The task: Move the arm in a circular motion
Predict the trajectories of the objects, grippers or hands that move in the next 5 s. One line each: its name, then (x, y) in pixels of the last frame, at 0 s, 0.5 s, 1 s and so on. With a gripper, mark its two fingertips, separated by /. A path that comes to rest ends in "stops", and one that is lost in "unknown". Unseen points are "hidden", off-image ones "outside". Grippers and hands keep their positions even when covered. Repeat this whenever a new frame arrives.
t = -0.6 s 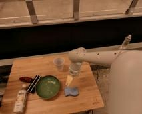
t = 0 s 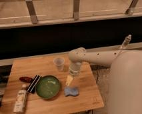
robot's right gripper: (68, 86)/(75, 77) (68, 86)/(75, 77) (68, 86)/(75, 77) (68, 86)/(76, 76) (70, 80)/(78, 70) (69, 71)/(76, 60) (70, 72)/(77, 62) (66, 68)/(72, 57) (55, 66)/(60, 54) (54, 76)/(59, 63) (69, 80)/(76, 68)

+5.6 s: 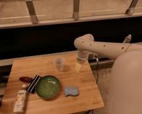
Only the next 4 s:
robot's right gripper: (77, 73)/(83, 62) (64, 69)/(69, 58) (49, 73)/(52, 59) (49, 79)/(54, 65) (67, 79)/(73, 67) (78, 72)/(84, 62) (71, 68)/(76, 57) (54, 69)/(58, 55) (51, 75)/(55, 60)

